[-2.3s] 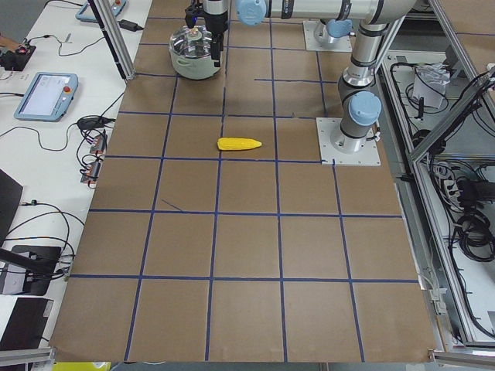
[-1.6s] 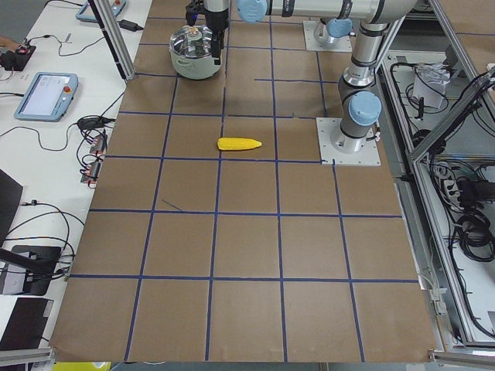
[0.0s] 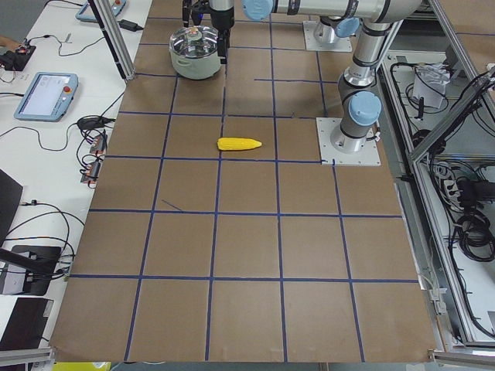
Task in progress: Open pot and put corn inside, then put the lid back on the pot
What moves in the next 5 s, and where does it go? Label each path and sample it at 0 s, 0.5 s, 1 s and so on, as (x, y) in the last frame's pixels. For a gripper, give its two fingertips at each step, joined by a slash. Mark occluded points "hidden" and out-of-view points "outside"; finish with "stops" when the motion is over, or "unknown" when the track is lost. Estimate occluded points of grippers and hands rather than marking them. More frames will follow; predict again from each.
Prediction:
glass pot lid: (194, 41) (194, 41) (194, 41) (194, 41) (193, 38) (191, 34) (190, 32) hidden hidden hidden hidden
robot's right gripper: (187, 28)/(189, 16) (188, 37)/(190, 25) (189, 37)/(191, 26) (191, 39)/(192, 28) (192, 38)/(193, 30) (192, 37)/(192, 30) (184, 14)/(185, 8) outside outside outside outside

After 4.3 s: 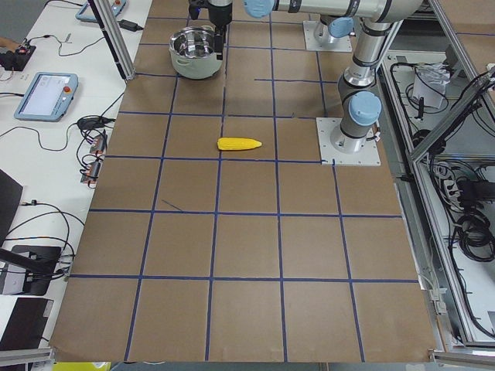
robot's left gripper: (220, 60)/(223, 45) (220, 61)/(222, 45) (219, 60)/(222, 44) (219, 60)/(222, 44) (220, 59)/(222, 43) (220, 59)/(222, 44) (219, 59)/(222, 44) (218, 64)/(221, 48) (225, 102)/(226, 86) (231, 136)/(232, 120) (232, 149)/(233, 133)

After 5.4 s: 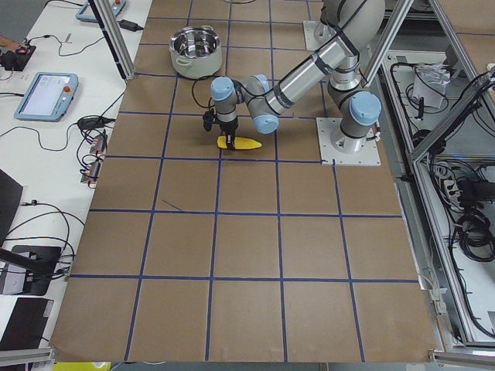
glass pot lid: (239, 0) (239, 0) (239, 0) (239, 0) hidden hidden hidden hidden hidden hidden (205, 15)
yellow corn cob: (238, 143) (232, 131) (221, 99) (210, 73) (199, 55) (188, 36) (191, 39) (195, 45) (195, 48) stops
robot's left gripper: (232, 150)/(233, 139) (227, 139)/(227, 132) (217, 106)/(217, 101) (201, 73)/(202, 68) (188, 49)/(189, 44) (180, 39)/(181, 35) (182, 38)/(184, 34) (182, 40)/(186, 27) (190, 49)/(194, 35) (208, 71)/(211, 56) (222, 72)/(225, 57)
robot's right gripper: outside outside outside outside outside outside outside outside outside outside (205, 14)/(205, 8)

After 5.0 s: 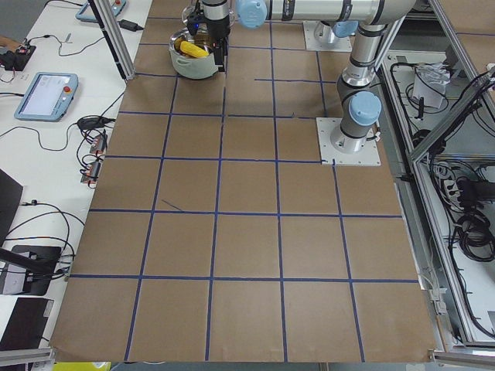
glass pot lid: (206, 15) (201, 22) (197, 30) (193, 37) (193, 38) stops
robot's left gripper: (222, 72)/(224, 57) (224, 68)/(226, 53) (224, 66)/(227, 51) (224, 60)/(226, 44) stops
robot's right gripper: (207, 13)/(207, 7) (195, 27)/(195, 20) (192, 32)/(192, 26) (190, 35)/(190, 29) (190, 36)/(190, 30) (191, 37)/(190, 31) (192, 38)/(191, 32) (193, 39)/(193, 33) (193, 38)/(192, 32) (187, 32)/(186, 21) (187, 3)/outside

